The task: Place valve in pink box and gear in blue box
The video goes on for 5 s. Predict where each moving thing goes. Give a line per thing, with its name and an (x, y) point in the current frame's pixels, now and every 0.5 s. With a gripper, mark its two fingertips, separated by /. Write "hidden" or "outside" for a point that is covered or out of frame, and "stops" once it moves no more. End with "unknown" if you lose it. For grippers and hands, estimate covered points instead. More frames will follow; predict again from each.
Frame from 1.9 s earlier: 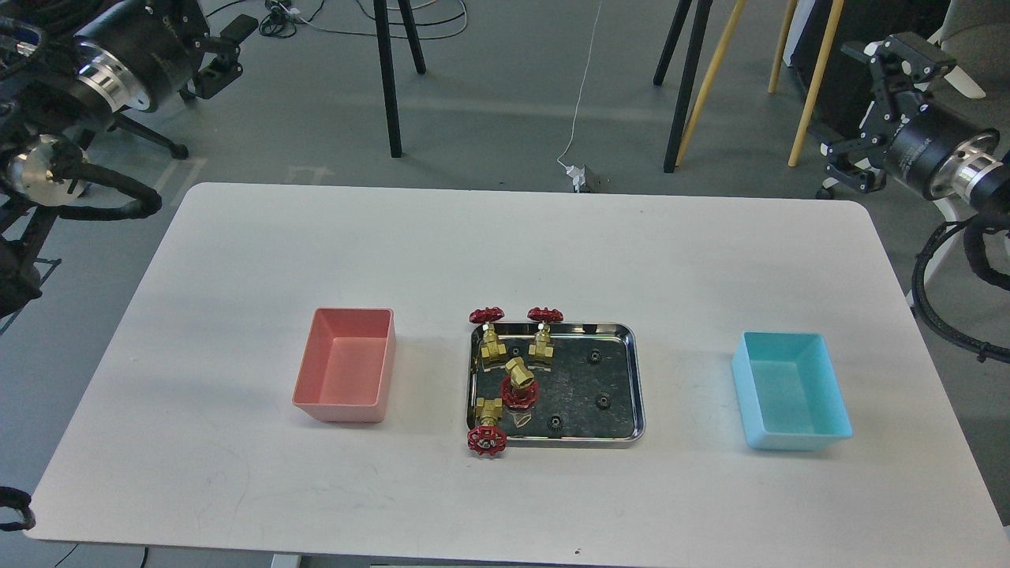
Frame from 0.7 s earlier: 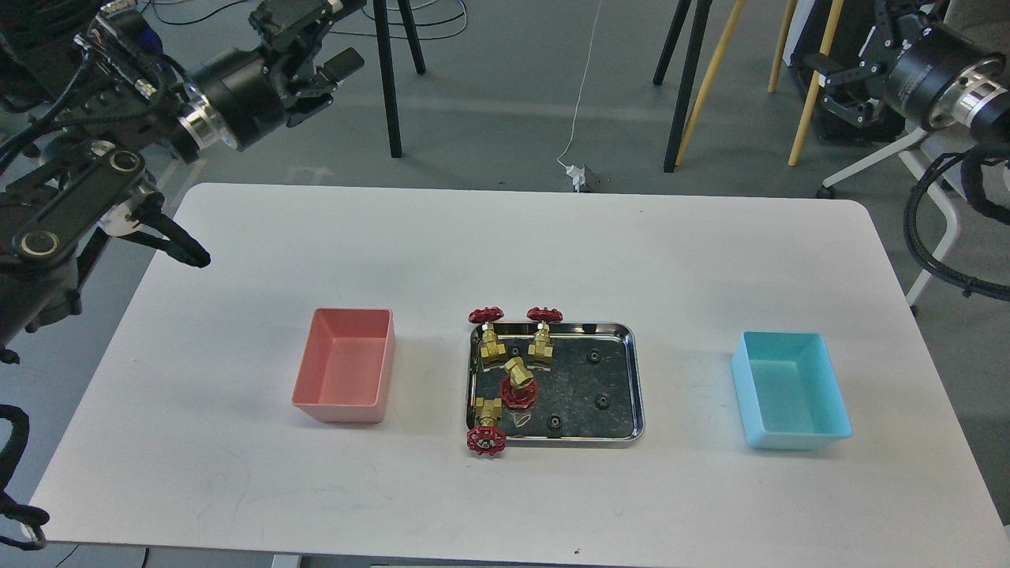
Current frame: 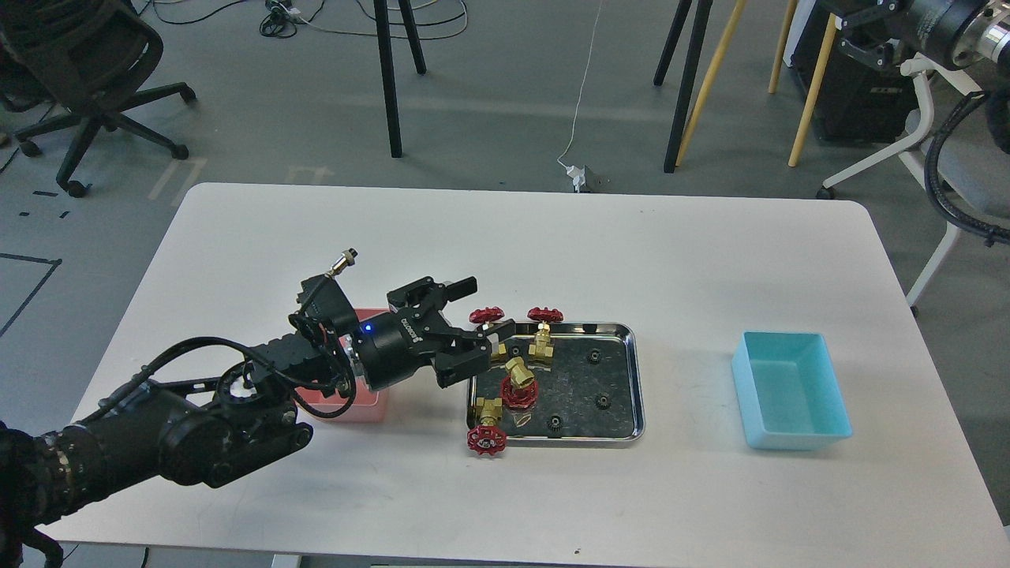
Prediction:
brass valve with red handwheel: (519, 383) (519, 383) (519, 383) (519, 383) (519, 381) (505, 348) (436, 296) (368, 325) (336, 354) (335, 385) (335, 390)
robot's left gripper: (505, 323)/(468, 286) (527, 377)/(491, 338) (528, 388)/(493, 347) (546, 391)/(515, 355) (532, 374)/(518, 358) (529, 359)/(520, 350) (434, 279)/(425, 271) (346, 325)/(336, 316) (352, 352)/(315, 325) (334, 191)/(291, 189) outside
robot's right gripper: outside outside outside/(827, 0) outside/(827, 5) outside/(826, 7) outside/(821, 17) outside/(803, 9) outside/(791, 10) outside/(789, 9) outside/(767, 41) (575, 163)/(624, 181)

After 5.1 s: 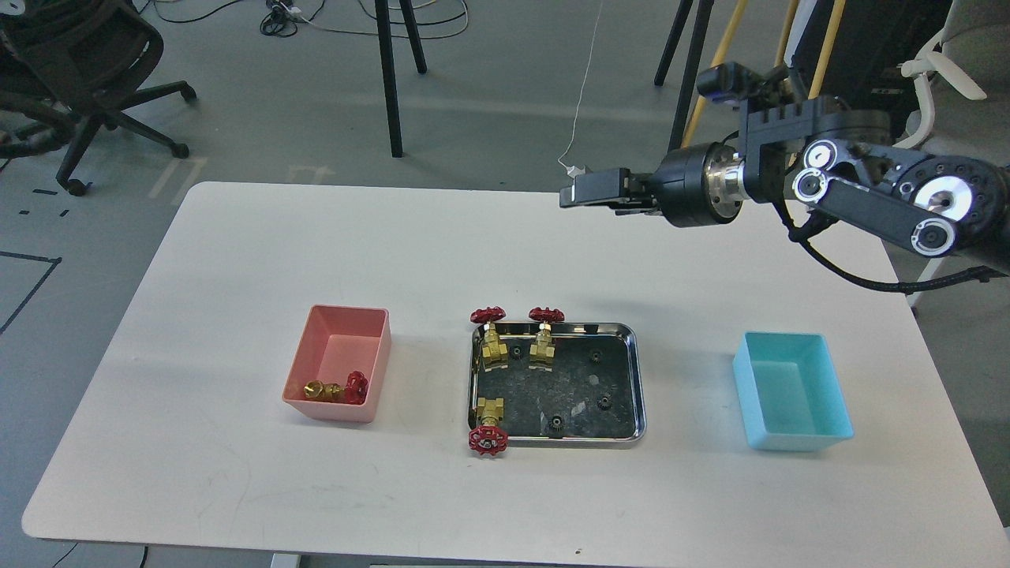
small black gear: (603, 401) hidden hidden hidden hidden hidden hidden hidden hidden hidden (795, 377)
robot's right gripper: (559, 203)/(610, 210) (560, 393)/(601, 356) (566, 418)/(604, 378) (569, 429)/(600, 392) (588, 421)/(613, 387) (586, 416)/(603, 393) (594, 411)/(603, 397) (577, 380)/(581, 375) (685, 300)/(691, 297) (779, 381)/(798, 377) (751, 322)/(801, 316)

